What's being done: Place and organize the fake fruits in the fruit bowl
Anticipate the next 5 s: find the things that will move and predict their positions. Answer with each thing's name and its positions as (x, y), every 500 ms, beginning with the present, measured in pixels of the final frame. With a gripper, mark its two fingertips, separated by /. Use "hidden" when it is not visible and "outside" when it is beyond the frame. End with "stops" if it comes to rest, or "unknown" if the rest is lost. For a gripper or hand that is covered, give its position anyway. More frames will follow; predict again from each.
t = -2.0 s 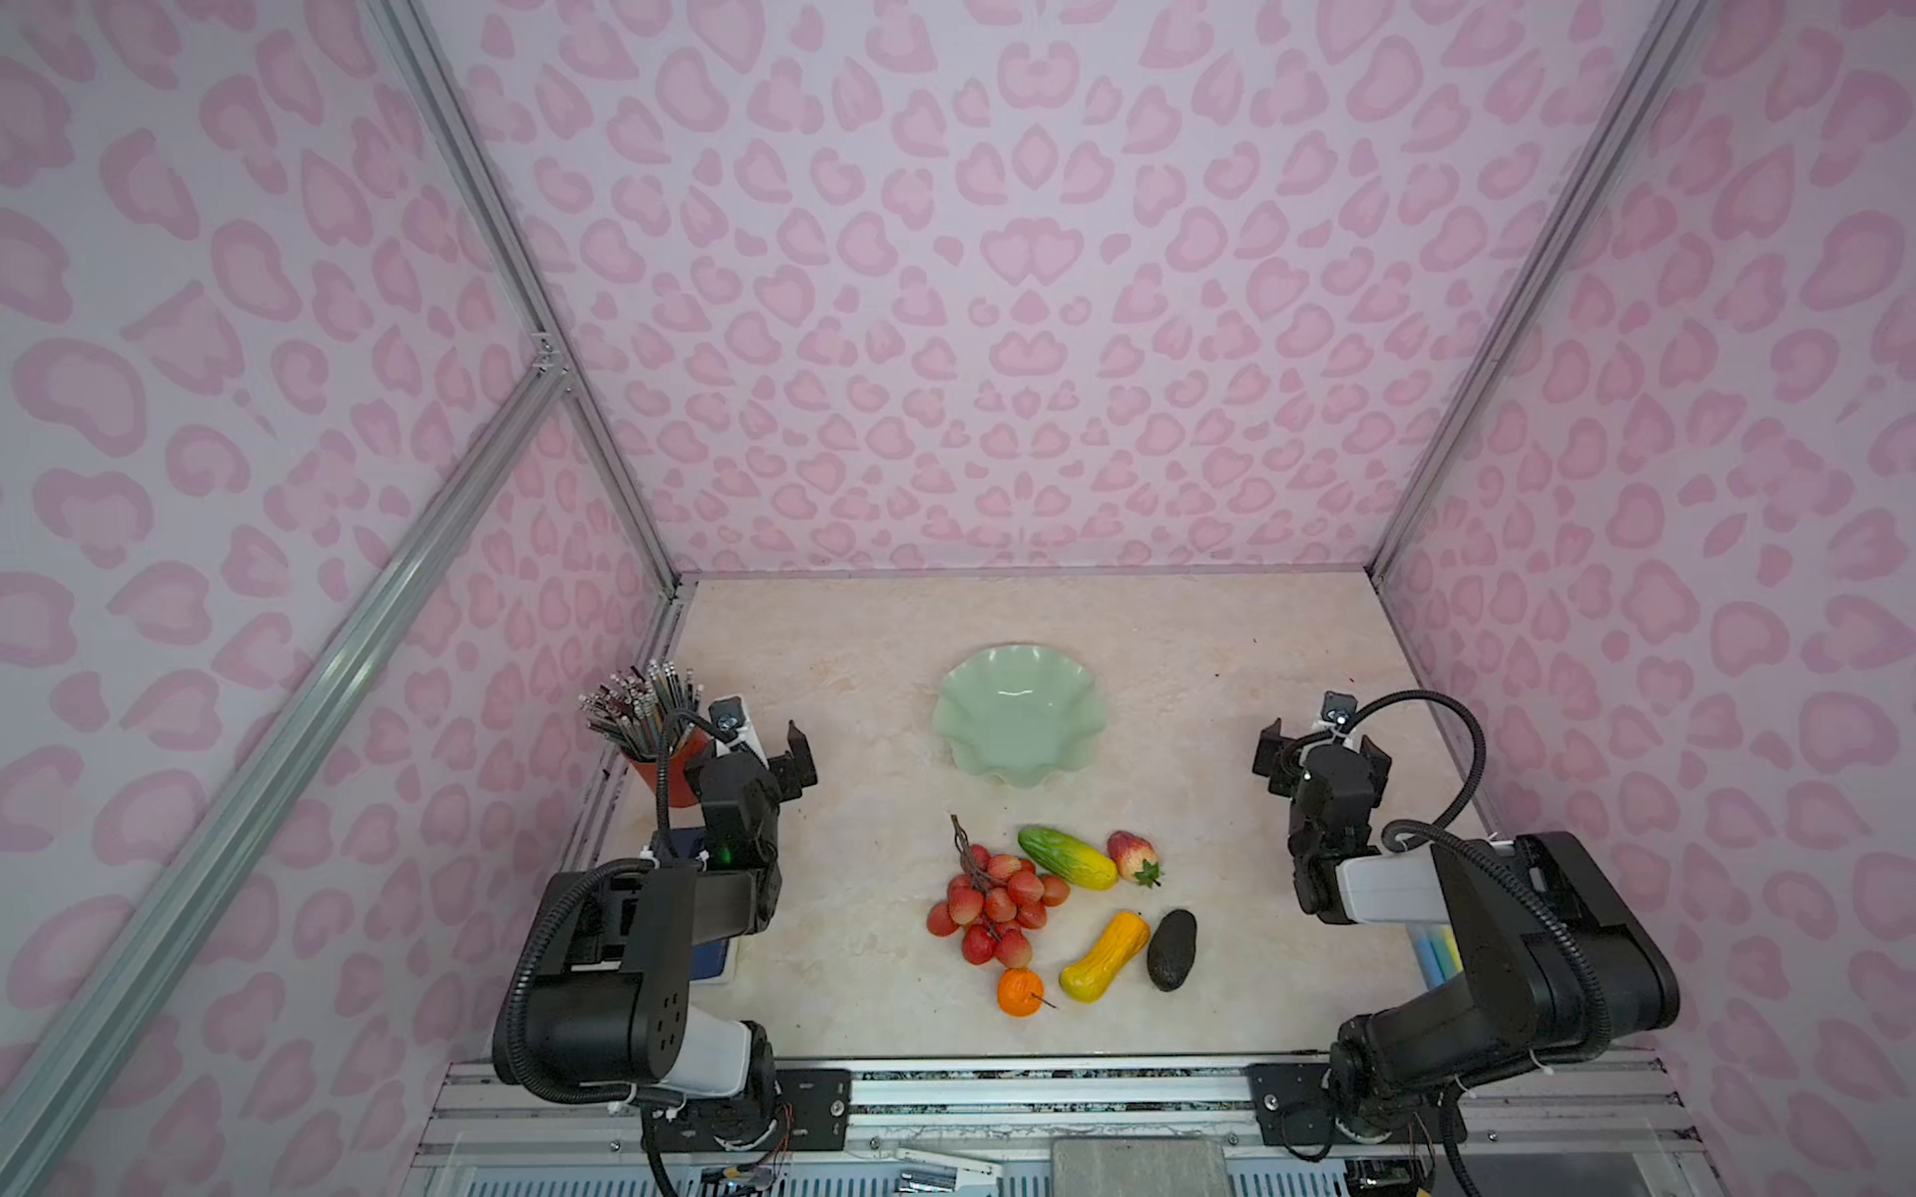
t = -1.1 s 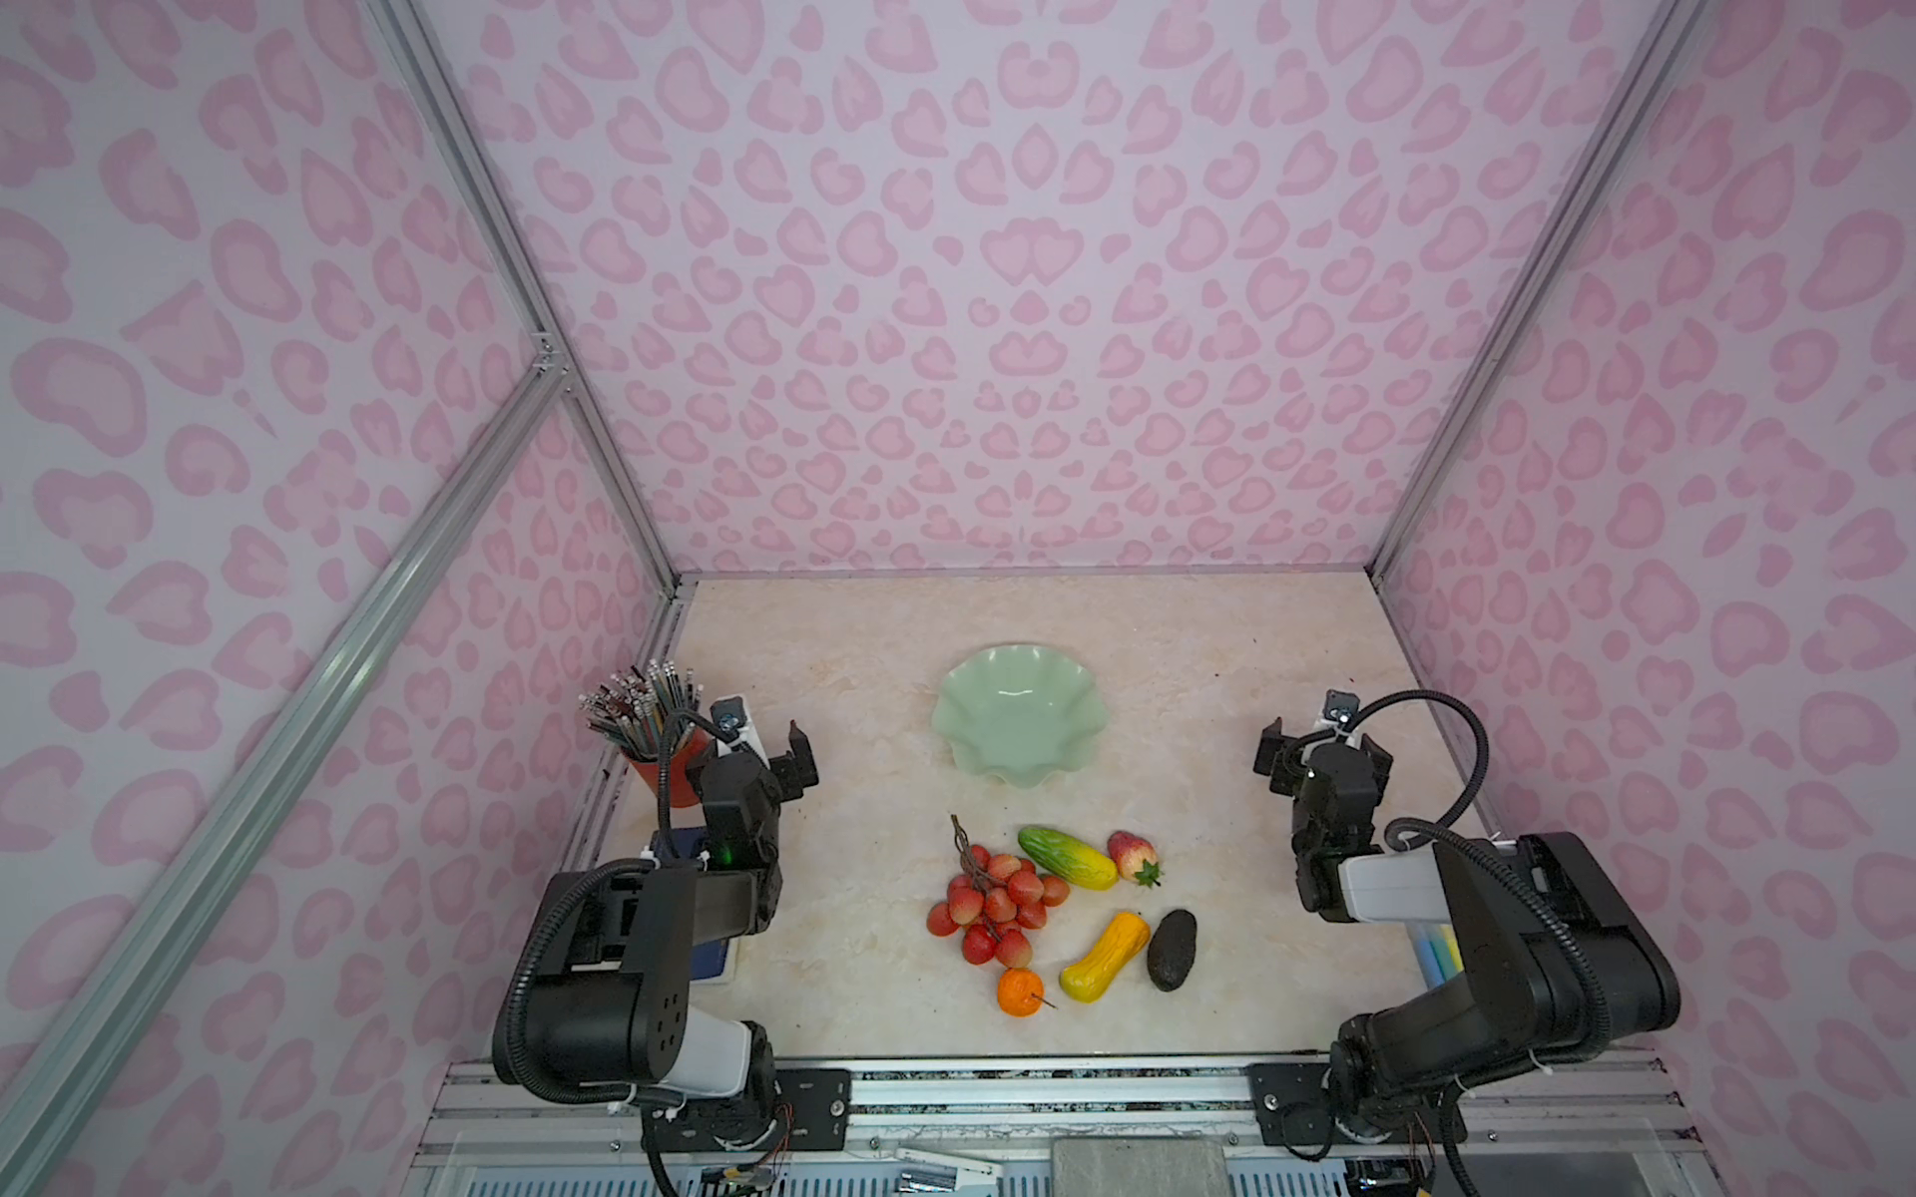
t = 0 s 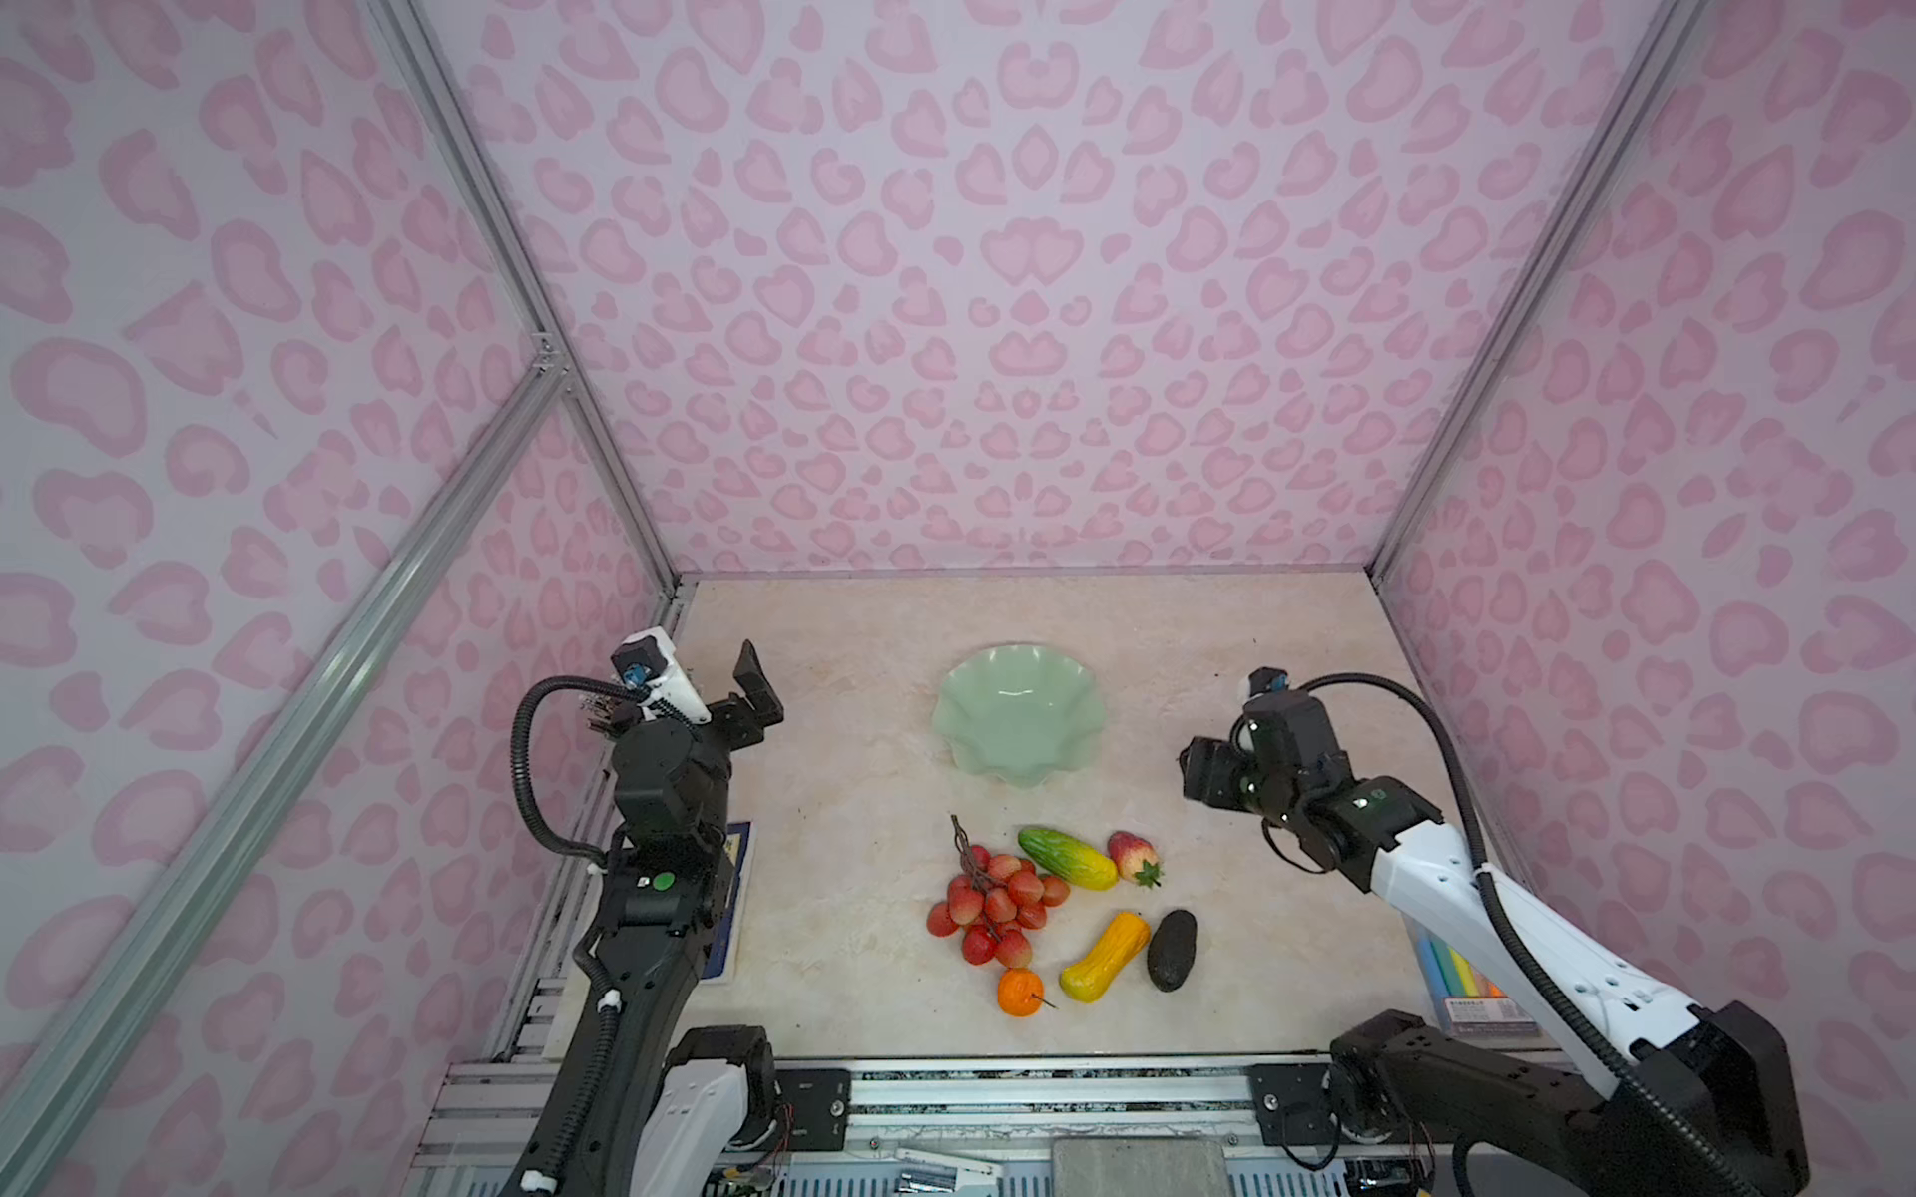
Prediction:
dark avocado: (1170, 949) (1170, 949) (1181, 902) (1114, 780) (1039, 707) (1021, 705) stops
yellow squash: (1105, 955) (1105, 955) (1105, 955) (1105, 955) (1105, 955) (1105, 955) (1105, 955) (1105, 955) (1105, 955) (1104, 935) (1091, 829)
robot's left gripper: (662, 671)/(749, 645) (653, 684)/(738, 652) (657, 687)/(740, 654) (654, 691)/(736, 657) (640, 694)/(723, 657) (653, 686)/(736, 653) (874, 677)/(929, 691) (1069, 821)/(1113, 858) (1106, 900)/(1144, 946) (1112, 931)/(1132, 955) (1078, 766)/(1098, 781)
robot's right gripper: (1183, 757)/(1247, 767) (1143, 925)/(1200, 940) (1165, 924)/(1194, 936) (1108, 744)/(1138, 746) (1016, 685)/(1042, 683) (995, 708)/(1043, 702) (1109, 669)/(1174, 678) (1209, 658)/(1275, 688) (1233, 674)/(1300, 708) (1247, 678)/(1313, 714) (1251, 681)/(1316, 718)

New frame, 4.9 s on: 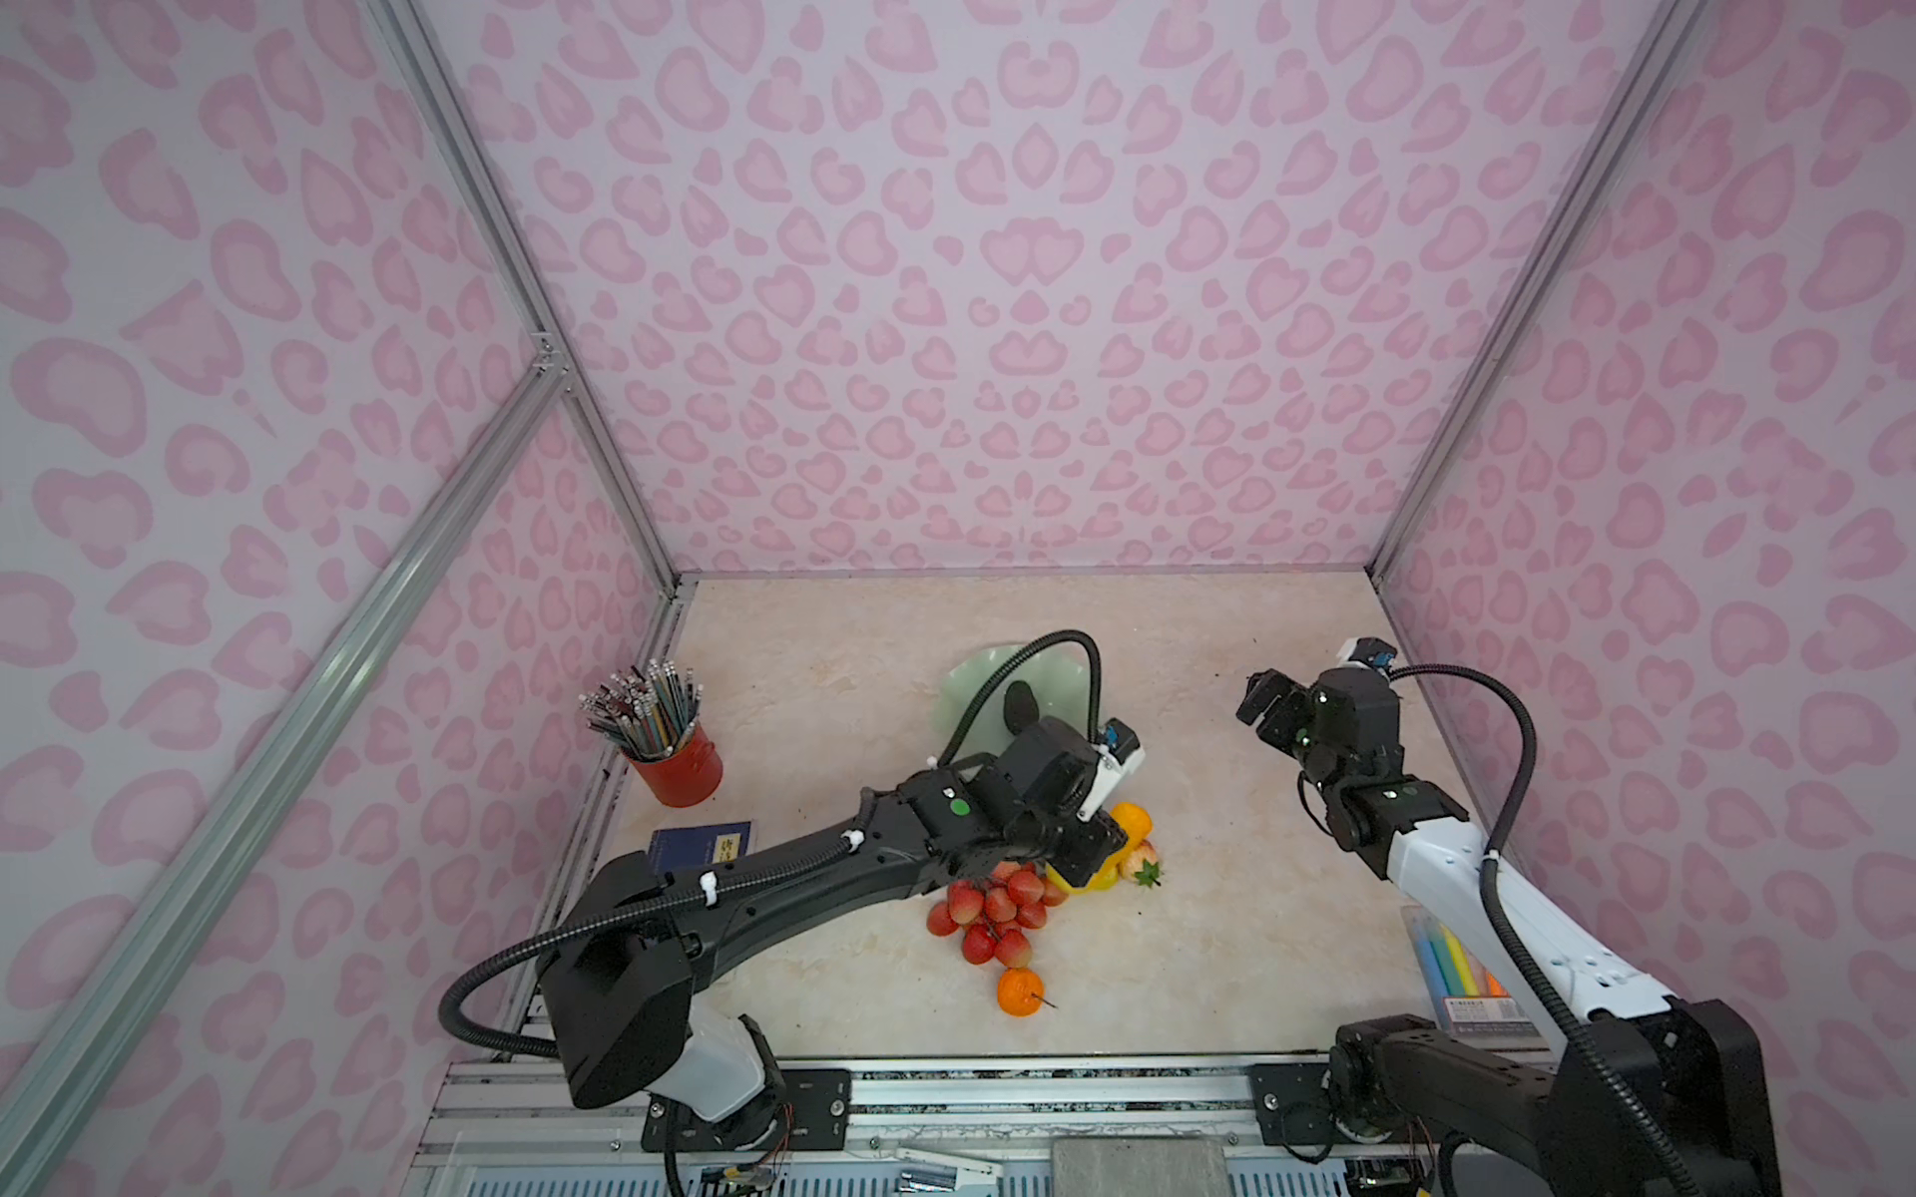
yellow squash: (1102, 847) (1047, 759) (1002, 690) (997, 697) stops
red strawberry: (1135, 859) (1135, 859) (1135, 858) (1136, 856) (1137, 854) (1141, 820) (1079, 720) (1063, 715) stops
robot's left gripper: (1103, 822)/(1122, 839) (1009, 661)/(1029, 667) (998, 673)/(1020, 675) (978, 651)/(1021, 653) (924, 614)/(980, 619) (887, 715)/(944, 718) (929, 812)/(976, 822) (968, 884)/(1014, 909) (994, 942)/(1037, 981) (1008, 972)/(1050, 1012) (1030, 964)/(1054, 989)
robot's right gripper: (1254, 679)/(1320, 716) (1242, 691)/(1306, 726) (1221, 702)/(1285, 732) (1165, 739)/(1226, 753) (1112, 849)/(1166, 852) (1127, 814)/(1159, 817) (1056, 698)/(1086, 697) (1033, 703)/(1078, 703) (1067, 650)/(1128, 654) (1114, 672)/(1182, 679) (1123, 670)/(1191, 679)

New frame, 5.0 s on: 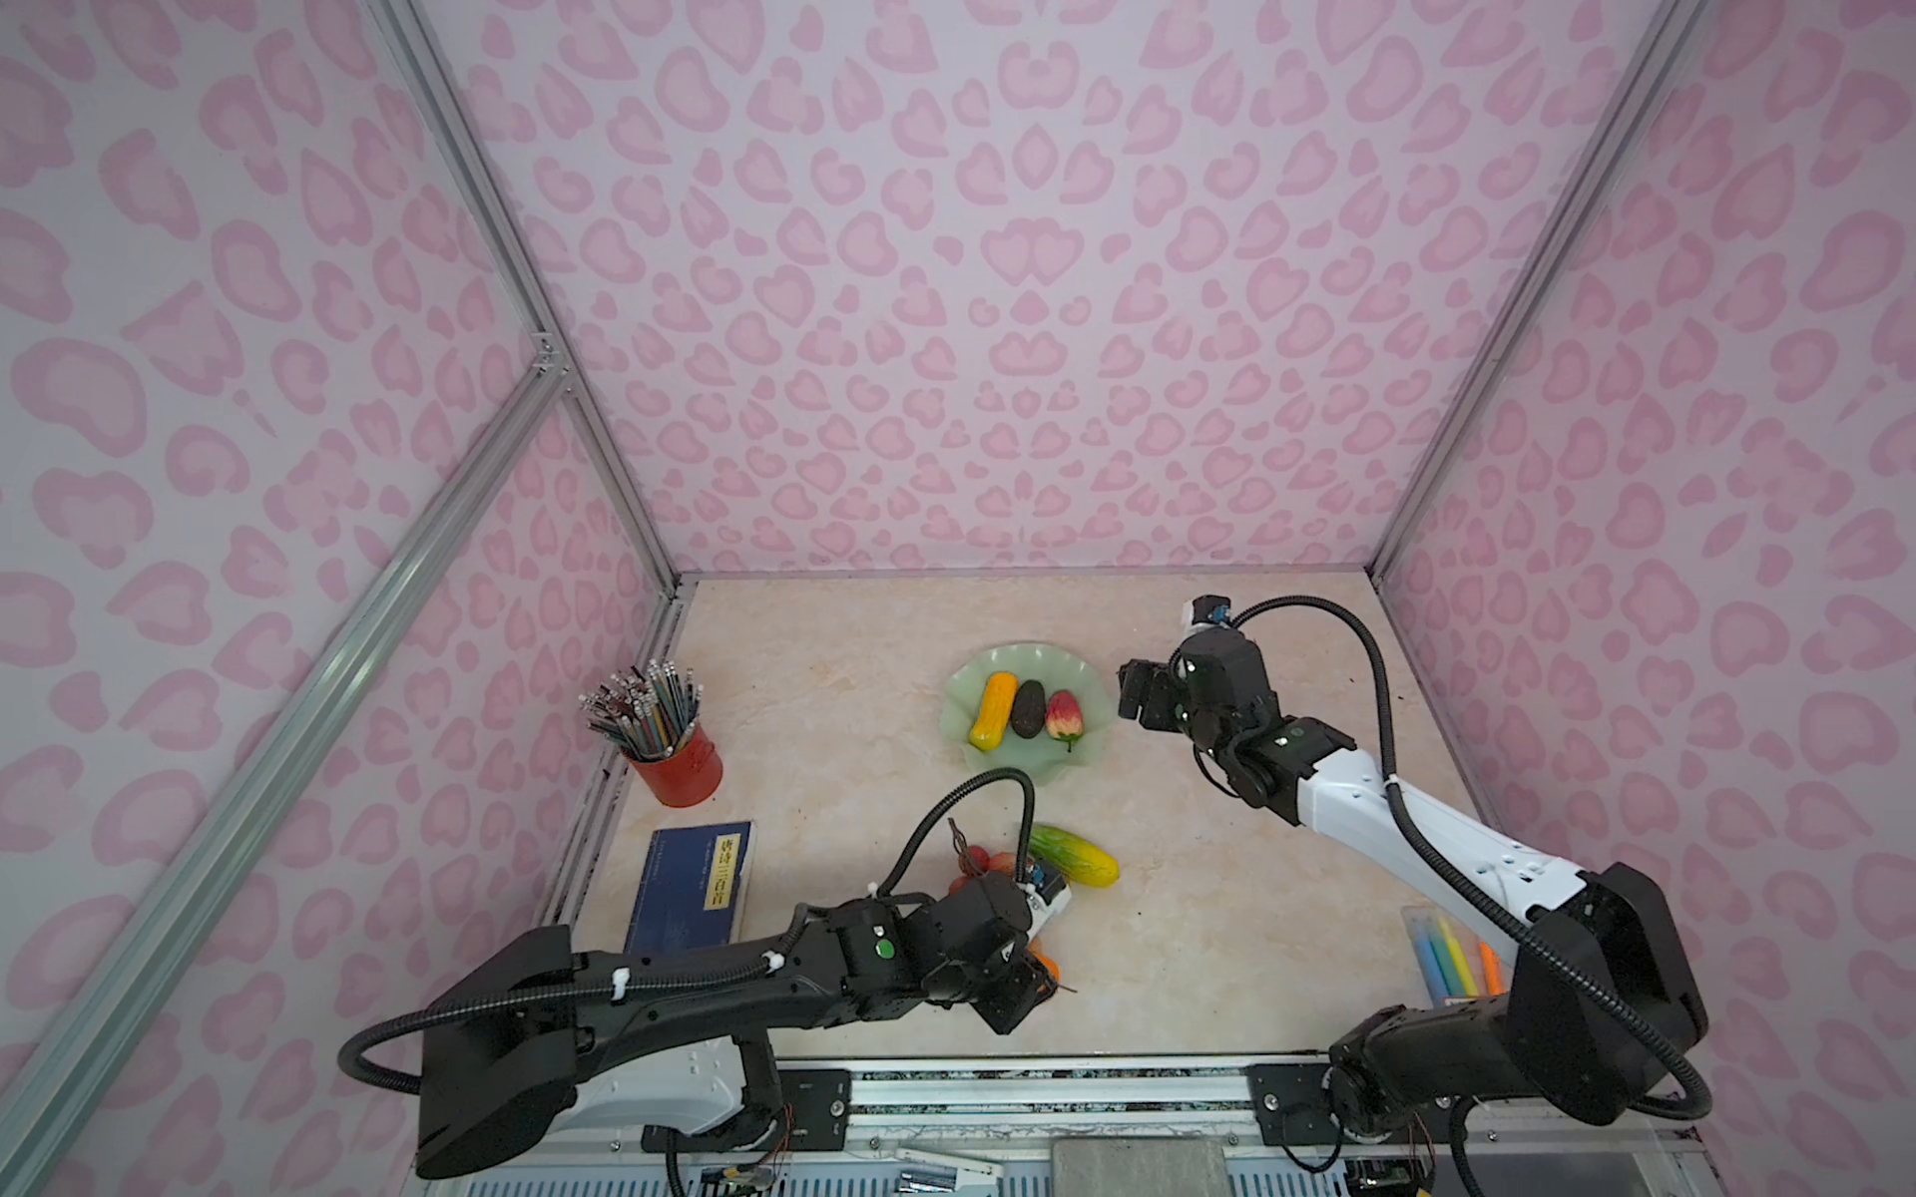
small orange: (1036, 973) (1021, 787) hidden (1033, 757) stops
green-yellow cucumber: (1069, 856) (1069, 856) (1069, 856) (1069, 856) (1069, 856) (1072, 853) (1111, 856) (1087, 751) (1072, 697) (1064, 684) (1061, 680)
robot's left gripper: (1030, 964)/(1054, 989) (1011, 776)/(1040, 795) (1032, 719)/(1055, 731) (1021, 730)/(1060, 746) (952, 640)/(1010, 658) (810, 704)/(881, 689) (816, 715)/(882, 694) (823, 723)/(887, 704) (852, 753)/(911, 738) (907, 786)/(956, 775) (949, 817)/(991, 812)
robot's right gripper: (1123, 670)/(1191, 679) (1134, 674)/(1202, 683) (1149, 717)/(1220, 714) (1141, 733)/(1208, 727) (1070, 820)/(1122, 790) (1044, 859)/(1083, 831) (1090, 844)/(1114, 830) (1082, 730)/(1108, 720) (1049, 665)/(1071, 654) (1042, 672)/(1087, 647) (1073, 651)/(1139, 635)

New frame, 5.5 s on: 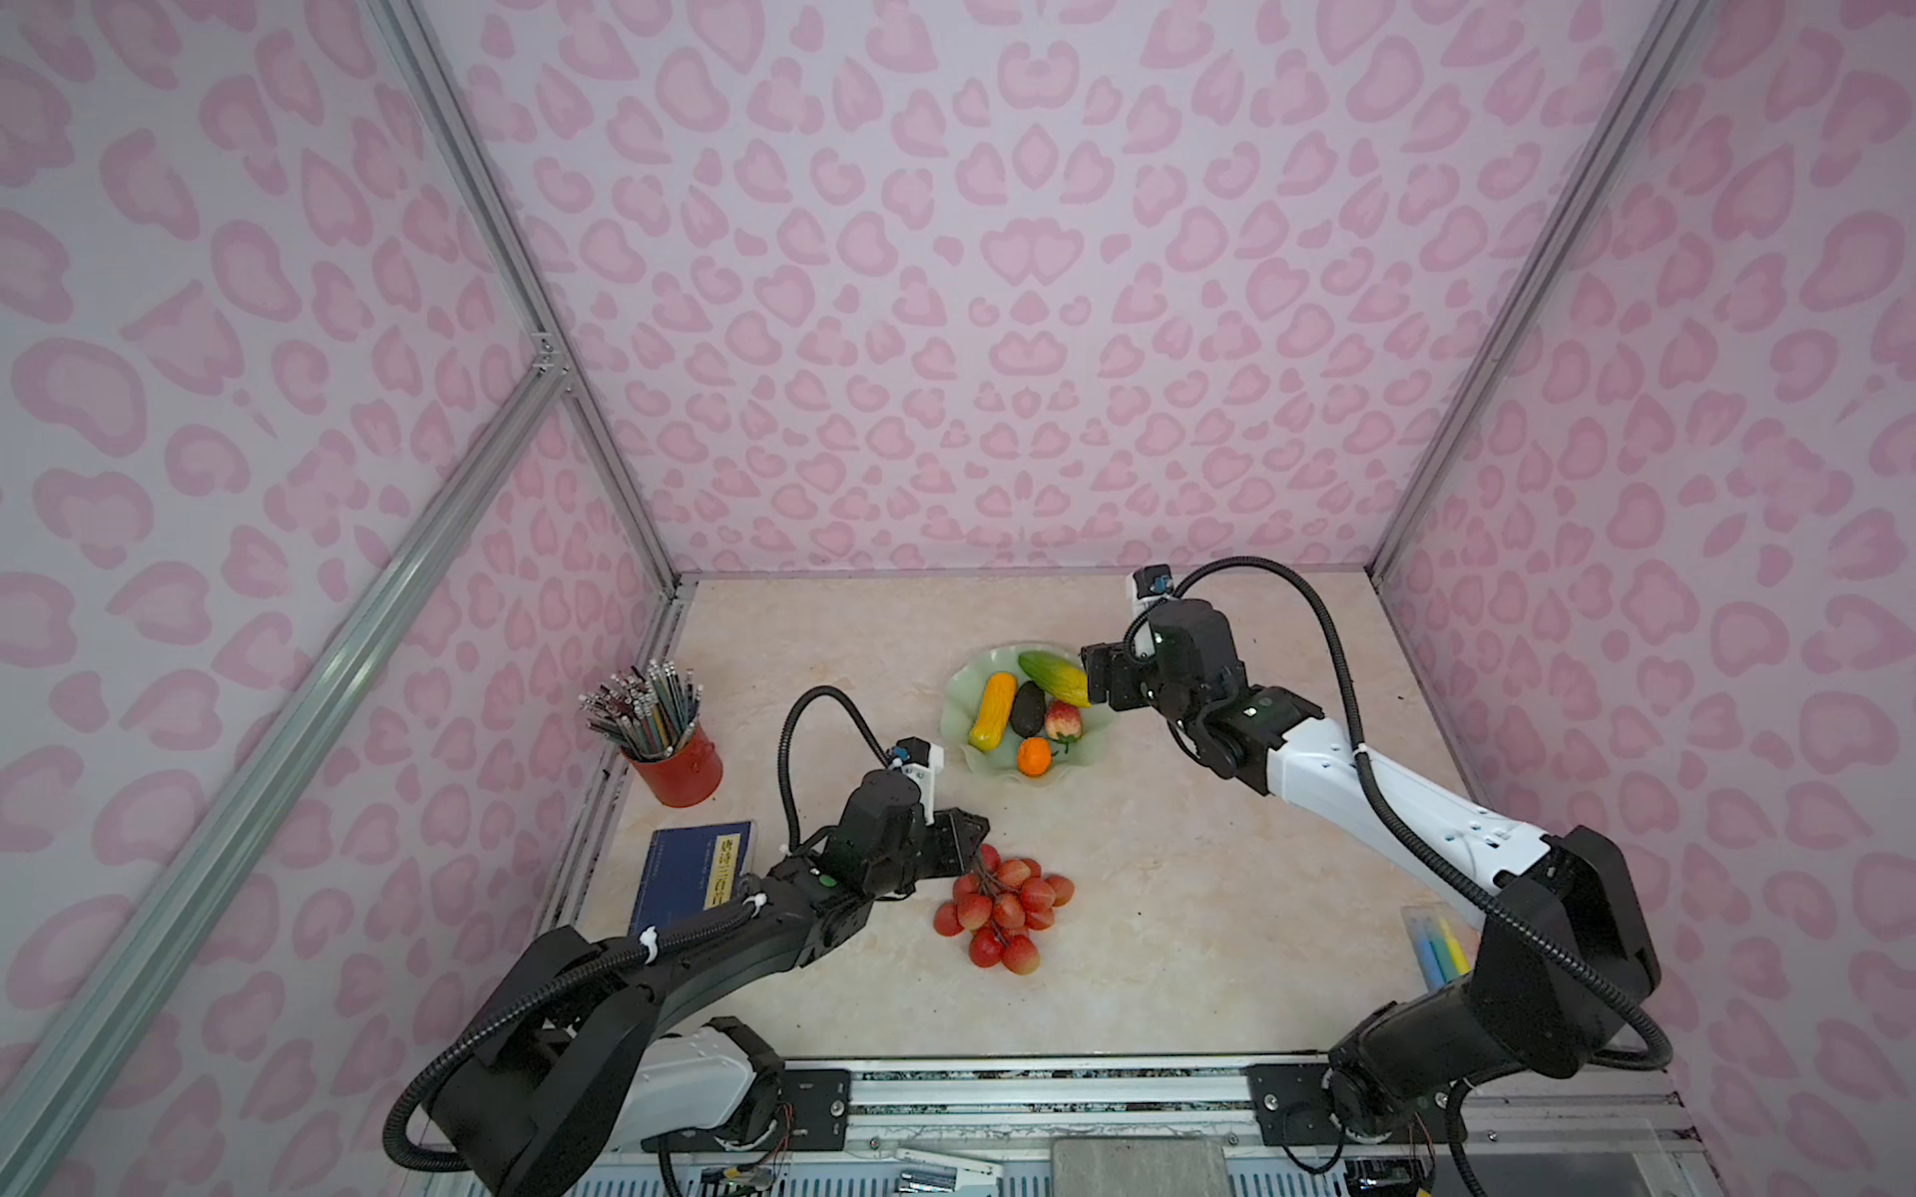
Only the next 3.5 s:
bunch of red grapes: (1000, 904) (1021, 847) (1036, 727) stops
robot's left gripper: (979, 827)/(989, 826) (997, 771)/(1001, 771) (1017, 656)/(1021, 656) (1013, 664)/(1023, 663) (954, 607)/(1014, 609) (774, 712)/(857, 710) (729, 752)/(806, 739) (709, 746)/(784, 727)
robot's right gripper: (1085, 651)/(1152, 641) (1122, 666)/(1191, 663) (1191, 675)/(1265, 687) (1213, 675)/(1287, 691) (1210, 673)/(1283, 689) (1243, 718)/(1325, 728) (1272, 750)/(1354, 761) (1274, 728)/(1354, 741)

